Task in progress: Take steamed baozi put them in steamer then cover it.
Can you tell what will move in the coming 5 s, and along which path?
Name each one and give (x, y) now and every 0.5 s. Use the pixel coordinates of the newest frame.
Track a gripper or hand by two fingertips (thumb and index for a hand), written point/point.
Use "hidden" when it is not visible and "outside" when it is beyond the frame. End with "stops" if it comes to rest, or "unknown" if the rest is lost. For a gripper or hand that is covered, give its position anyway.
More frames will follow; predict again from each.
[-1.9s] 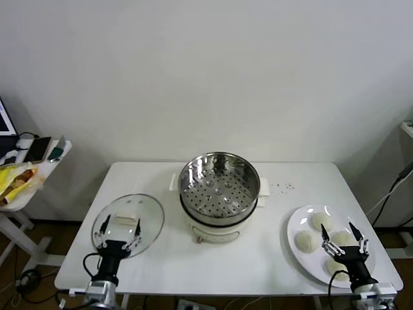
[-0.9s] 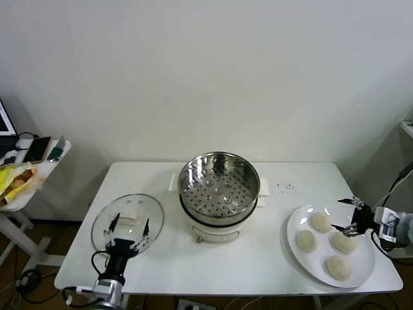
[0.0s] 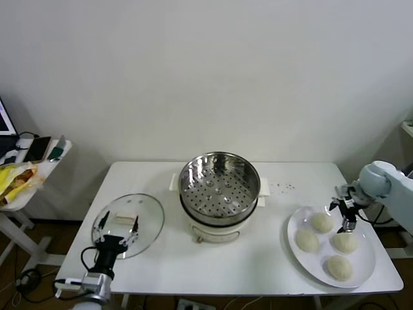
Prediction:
white baozi: (321, 222) (321, 222) (320, 222) (319, 213) (296, 170) (249, 149) (221, 160) (220, 172) (221, 176) stops
robot's left gripper: (108, 211)/(136, 215) (100, 214)/(128, 217) (92, 217)/(121, 220) (88, 219)/(117, 222) (87, 220)/(116, 221) (84, 222)/(114, 222) (81, 221)/(111, 221) (79, 224)/(110, 224) (79, 228)/(109, 227) (81, 227)/(111, 226) (81, 224)/(112, 223)
robot's right gripper: (332, 211)/(339, 233) (324, 212)/(332, 233) (322, 216)/(328, 232) (315, 204)/(323, 219) (283, 154)/(298, 166) (231, 146)/(249, 151) (214, 164)/(231, 166) (213, 176)/(232, 177) (212, 171)/(234, 173) (234, 147)/(255, 158) (288, 167)/(298, 190)

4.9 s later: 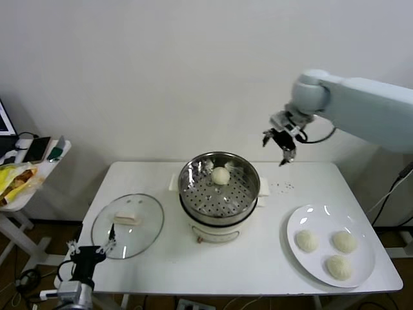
white baozi: (307, 241) (307, 241) (307, 241) (307, 241) (307, 240) (293, 210) (276, 173) (250, 141) (211, 162) (203, 187) (202, 191)
robot's left gripper: (81, 224)/(112, 223) (78, 226)/(109, 225) (77, 230)/(108, 229) (76, 231)/(107, 231) (75, 230)/(106, 230) (76, 230)/(107, 229) (83, 229)/(114, 229) (86, 227)/(116, 228) (82, 227)/(112, 229) (79, 227)/(110, 228) (78, 228)/(109, 230)
robot's right gripper: (279, 156)/(292, 178) (306, 211)/(311, 235) (316, 226)/(319, 250) (310, 231)/(312, 254) (310, 235)/(312, 251) (312, 224)/(313, 239) (298, 164)/(298, 177) (244, 138)/(244, 151) (213, 164)/(213, 177) (206, 183)/(207, 196) (207, 179)/(209, 199)

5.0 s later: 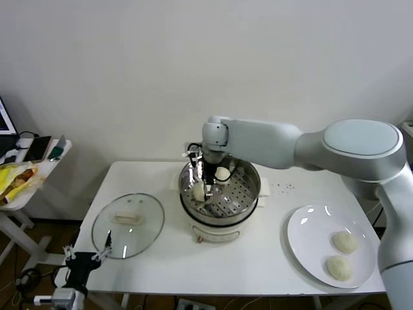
white baozi: (339, 267) (339, 267) (339, 267) (339, 267) (339, 267) (339, 267) (337, 265) (312, 212) (272, 174) (233, 178) (221, 198)
robot's left gripper: (78, 228)/(109, 230) (80, 228)/(110, 229) (78, 228)/(108, 230) (77, 233)/(107, 234) (78, 235)/(109, 235) (78, 236)/(108, 236) (77, 236)/(107, 237) (78, 236)/(108, 237) (77, 237)/(108, 237) (72, 240)/(103, 240) (65, 244)/(96, 244)
robot's right gripper: (207, 179)/(209, 199) (237, 163)/(241, 184) (295, 192)/(303, 217) (327, 239)/(339, 266) (339, 253)/(351, 281) (339, 258)/(351, 284) (336, 256)/(347, 279) (307, 206)/(323, 223) (259, 158)/(280, 168) (217, 178)/(238, 182) (214, 202)/(235, 203)

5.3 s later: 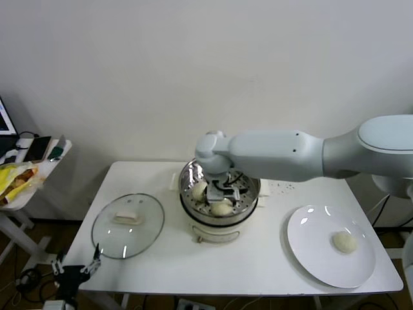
white baozi: (345, 242) (345, 242) (345, 242) (345, 242) (345, 242) (345, 242) (344, 242) (343, 233) (317, 189) (271, 160) (247, 169)
black smartphone: (37, 149) (37, 149) (37, 149) (30, 136) hidden hidden hidden hidden hidden hidden hidden
human hand: outside outside (32, 143)/(47, 151) (26, 133)/(35, 138) outside outside outside outside outside outside outside
robot's left gripper: (65, 243)/(96, 242) (71, 241)/(102, 240) (75, 234)/(106, 234) (74, 234)/(105, 234) (77, 236)/(108, 236) (75, 239)/(106, 239) (73, 239)/(105, 239) (72, 239)/(103, 239) (77, 237)/(108, 237) (82, 234)/(113, 235) (82, 235)/(113, 237)
robot's right gripper: (211, 205)/(236, 206) (217, 182)/(242, 187) (267, 158)/(280, 181) (321, 200)/(326, 224) (350, 226)/(355, 251) (349, 231)/(354, 255) (346, 233)/(352, 255) (348, 231)/(352, 249) (319, 178)/(320, 194) (268, 147)/(269, 163) (248, 167)/(249, 182)

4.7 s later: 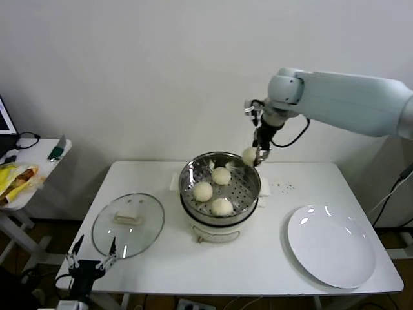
white baozi: (252, 156) (243, 177) (241, 188) stops
robot's left gripper: (82, 235)/(113, 236) (82, 235)/(112, 236) (81, 234)/(112, 236) (81, 233)/(112, 234) (81, 232)/(112, 234) (82, 229)/(113, 233) (78, 221)/(108, 230) (98, 209)/(109, 227) (119, 212)/(119, 229) (125, 205)/(124, 221) (128, 197)/(128, 213)
robot's right gripper: (254, 153)/(255, 169) (246, 175)/(248, 190) (245, 177)/(248, 196) (247, 171)/(250, 191) (244, 149)/(245, 172) (258, 121)/(245, 142) (289, 128)/(267, 142) (328, 163)/(302, 169) (341, 185)/(314, 190) (347, 192)/(320, 197) (349, 197)/(322, 202)

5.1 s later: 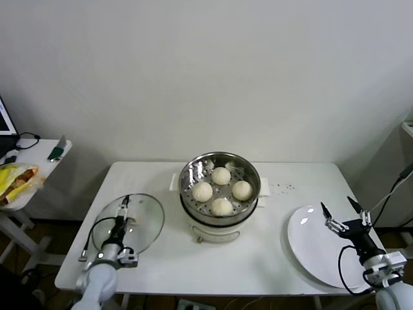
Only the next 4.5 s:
glass lid with white handle: (128, 225) (129, 225) (121, 221) (107, 211) (104, 191) (148, 175) (198, 176) (225, 180) (221, 182) (220, 183)
robot's left gripper: (128, 196)/(128, 211) (130, 197)/(131, 206) (127, 199)/(127, 201) (111, 187)/(112, 189) (106, 164)/(107, 166) (147, 147)/(148, 149) (200, 147)/(200, 149) (224, 153)/(224, 155) (224, 156)/(224, 158) (223, 159)/(223, 161)
robot's right gripper: (349, 198)/(322, 203) (349, 199)/(322, 205) (346, 197)/(319, 203) (341, 191)/(315, 197) (340, 183)/(314, 190) (333, 183)/(308, 190) (344, 187)/(317, 193) (356, 193)/(328, 197) (358, 194)/(330, 198) (360, 195)/(332, 199)

